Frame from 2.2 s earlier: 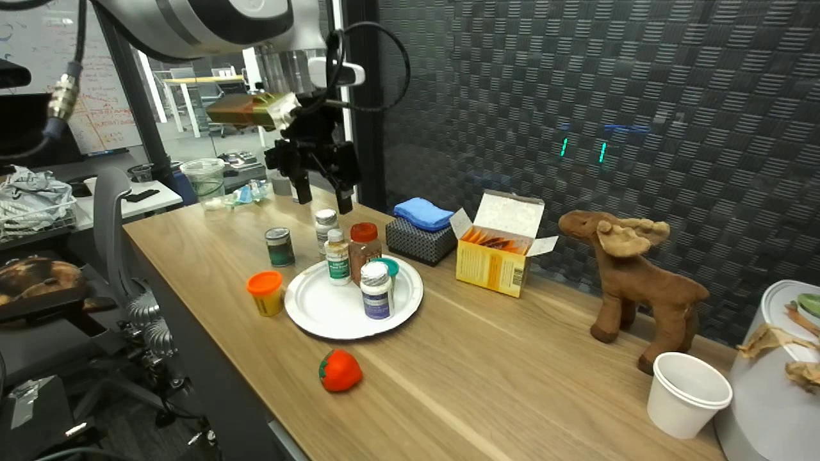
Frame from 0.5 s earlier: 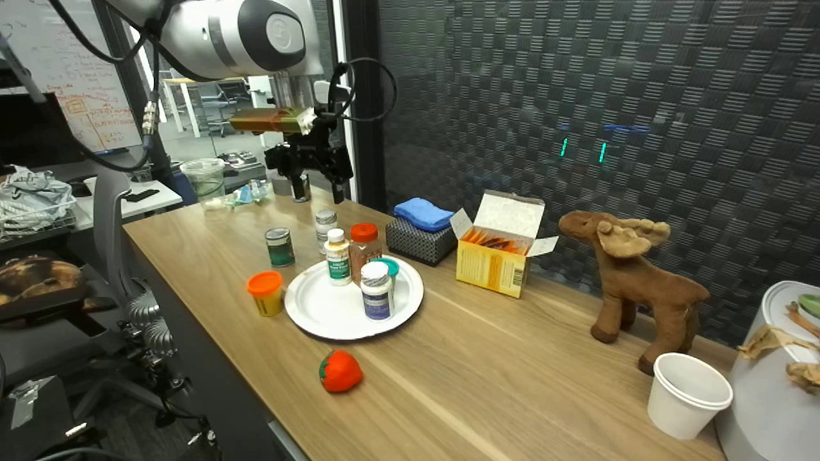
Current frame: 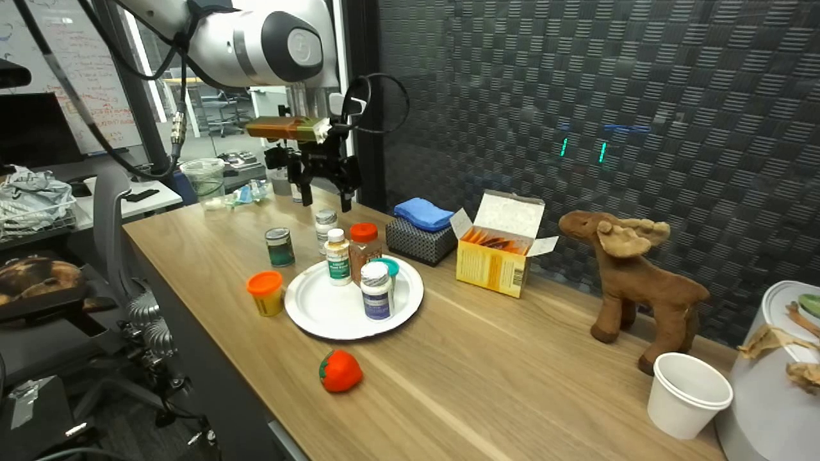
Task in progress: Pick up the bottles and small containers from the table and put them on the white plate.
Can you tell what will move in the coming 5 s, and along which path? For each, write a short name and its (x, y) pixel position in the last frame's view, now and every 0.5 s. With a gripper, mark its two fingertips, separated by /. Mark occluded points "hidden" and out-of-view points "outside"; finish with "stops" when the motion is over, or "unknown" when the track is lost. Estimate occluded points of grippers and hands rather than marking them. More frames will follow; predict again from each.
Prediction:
white pill bottle with grey label: (328, 233) (328, 233) (330, 233) (338, 221) (337, 210) (326, 204) (320, 213) (322, 245) (325, 277) (338, 293) (344, 293)
gripper: (347, 211)/(311, 206) (347, 219)/(312, 213) (340, 220)/(323, 217) (344, 215)/(327, 212) (350, 182)/(332, 181) (333, 154)/(314, 154) (317, 200)/(298, 201) (319, 248)/(300, 247) (329, 265)/(312, 259) (343, 281)/(327, 272) (353, 283)/(332, 272)

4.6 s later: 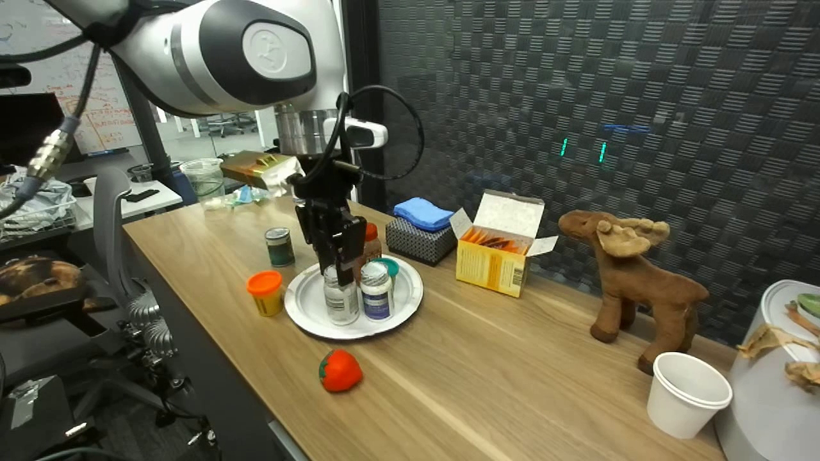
gripper: (346, 283)/(330, 274) (356, 280)/(331, 267) (343, 239)/(309, 226) (283, 223)/(251, 216) (276, 246)/(244, 238) (279, 271)/(244, 260) (278, 282)/(240, 268) (284, 283)/(246, 269) (291, 285)/(253, 271) (289, 291)/(261, 280) (288, 291)/(267, 283)

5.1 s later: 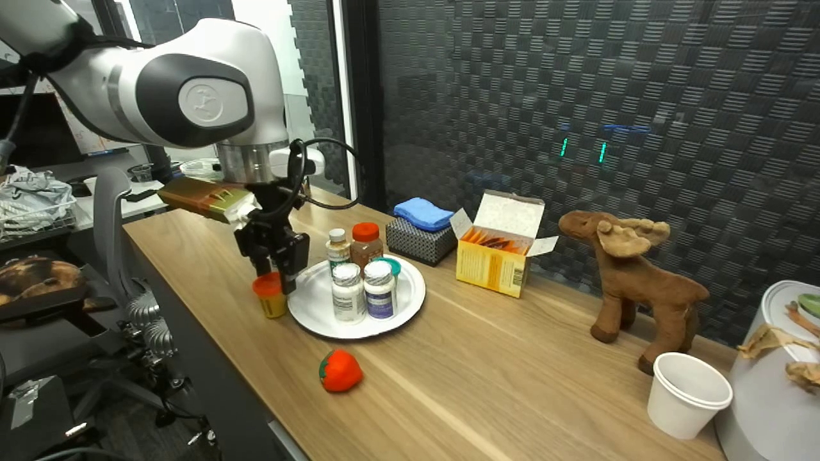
yellow tub with orange lid: (270, 295) (271, 293) (288, 280) (308, 269) (326, 267) (336, 265) (337, 272) (337, 281) stops
gripper: (289, 291)/(268, 282) (294, 286)/(270, 280) (302, 273)/(275, 269) (329, 263)/(303, 259) (344, 262)/(319, 258) (355, 258)/(330, 254) (355, 264)/(329, 262) (354, 274)/(328, 273) (362, 273)/(320, 271) (372, 261)/(326, 260) (364, 231)/(315, 237)

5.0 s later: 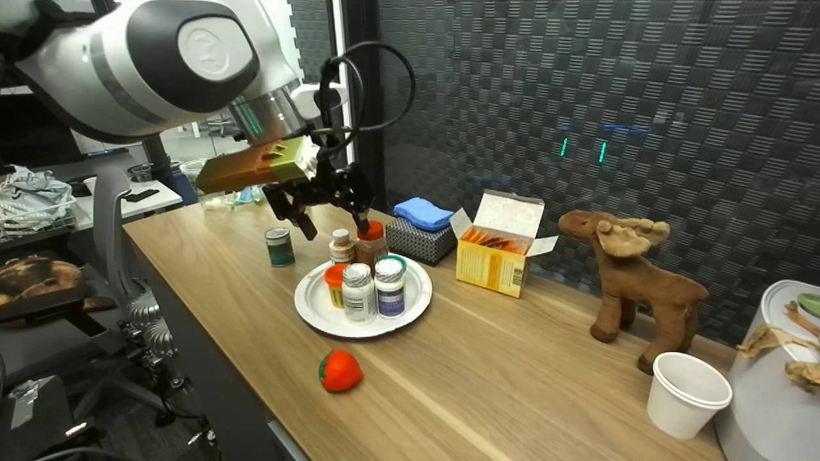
small green can: (279, 247) (279, 247) (279, 247) (279, 247) (279, 247) (279, 247) (279, 247) (283, 245) (288, 242) (286, 251) (288, 263)
gripper: (364, 231)/(315, 237) (277, 209)/(234, 207) (247, 199)/(221, 191) (260, 213)/(240, 201) (262, 223)/(242, 209) (275, 232)/(258, 217) (290, 238)/(274, 222) (291, 245)/(281, 234) (294, 242)/(288, 234) (302, 234)/(297, 225) (294, 266)/(290, 254)

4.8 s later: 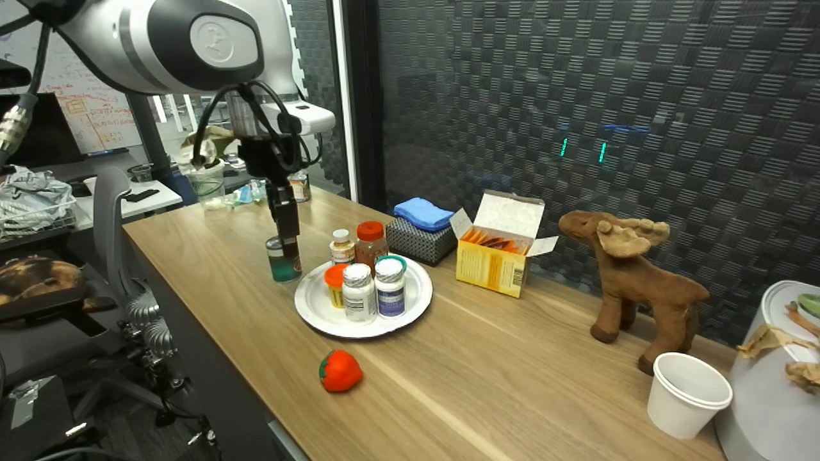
yellow tub with orange lid: (341, 286) (341, 286) (342, 285) (347, 283) (354, 280) (357, 279) (356, 279) (356, 279) (356, 279) (356, 279) hidden
small green can: (283, 259) (295, 269) (306, 276) (315, 277) (324, 278) (327, 280) (327, 282) (327, 282) hidden hidden hidden
gripper: (293, 255)/(288, 245) (306, 268)/(302, 256) (312, 275)/(308, 262) (321, 275)/(317, 262) (334, 273)/(329, 261) (336, 276)/(331, 263) (338, 270)/(328, 244) (333, 258)/(324, 229) (341, 330)/(322, 293) (361, 355)/(322, 324) (348, 377)/(303, 344)

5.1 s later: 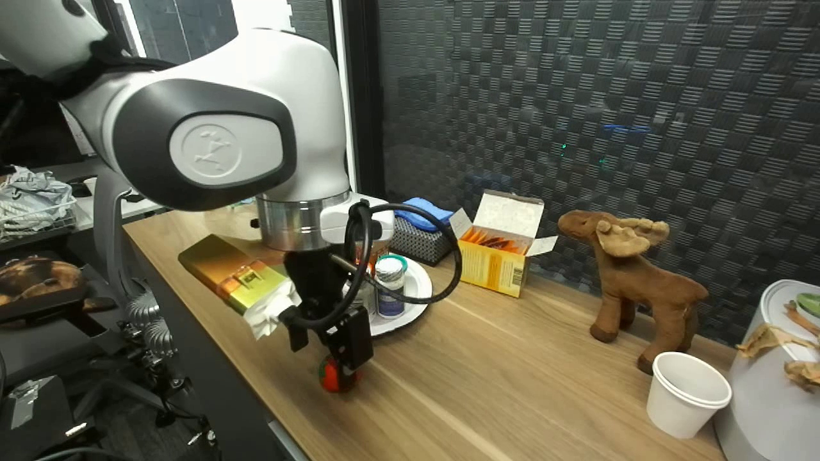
red toy strawberry: (341, 371) (337, 369) (334, 355) (331, 341) (302, 310) (296, 303) (307, 306) (313, 304) (327, 297) (332, 298) (336, 300)
gripper: (346, 383)/(301, 349) (344, 385)/(317, 365) (355, 382)/(329, 365) (347, 363)/(321, 348) (307, 316)/(280, 306) (299, 321)/(273, 312) (316, 316)/(290, 307) (320, 317)/(294, 308) (333, 310)/(309, 300) (340, 307)/(316, 298) (354, 306)/(311, 290)

